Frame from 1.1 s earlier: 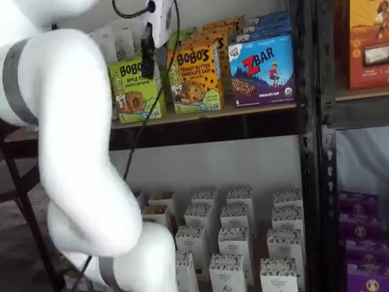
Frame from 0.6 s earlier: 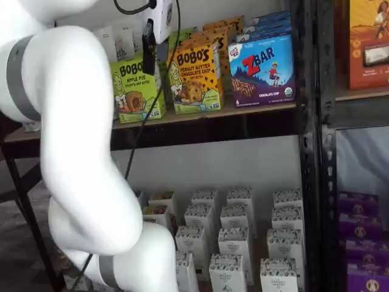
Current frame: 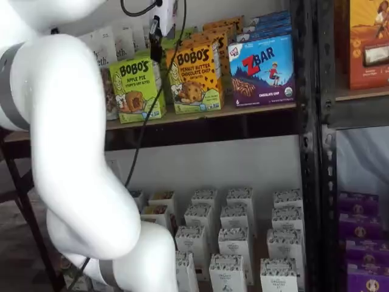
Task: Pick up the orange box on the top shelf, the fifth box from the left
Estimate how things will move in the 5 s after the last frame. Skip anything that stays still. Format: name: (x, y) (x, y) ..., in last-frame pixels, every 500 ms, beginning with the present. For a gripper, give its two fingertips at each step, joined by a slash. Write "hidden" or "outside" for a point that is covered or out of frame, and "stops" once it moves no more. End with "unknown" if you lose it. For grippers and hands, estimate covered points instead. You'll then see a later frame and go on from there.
gripper: (157, 59)/(170, 38) (173, 57)/(183, 33) (183, 62)/(192, 39) (186, 67)/(194, 45) (187, 70)/(195, 52) (184, 70)/(192, 54) (185, 72)/(193, 56) (186, 75)/(193, 60) (187, 74)/(192, 63) stops

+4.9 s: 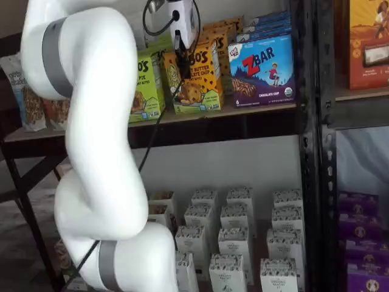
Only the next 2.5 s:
orange Bobo's peanut butter chocolate chip box: (194, 78) (193, 78) (193, 78) (192, 79) (189, 77) (184, 73)
gripper: (187, 75)/(193, 63) (188, 75)/(193, 65) (188, 75)/(192, 68) (188, 75)/(192, 68) (188, 74)/(191, 67) (179, 68)/(183, 62)

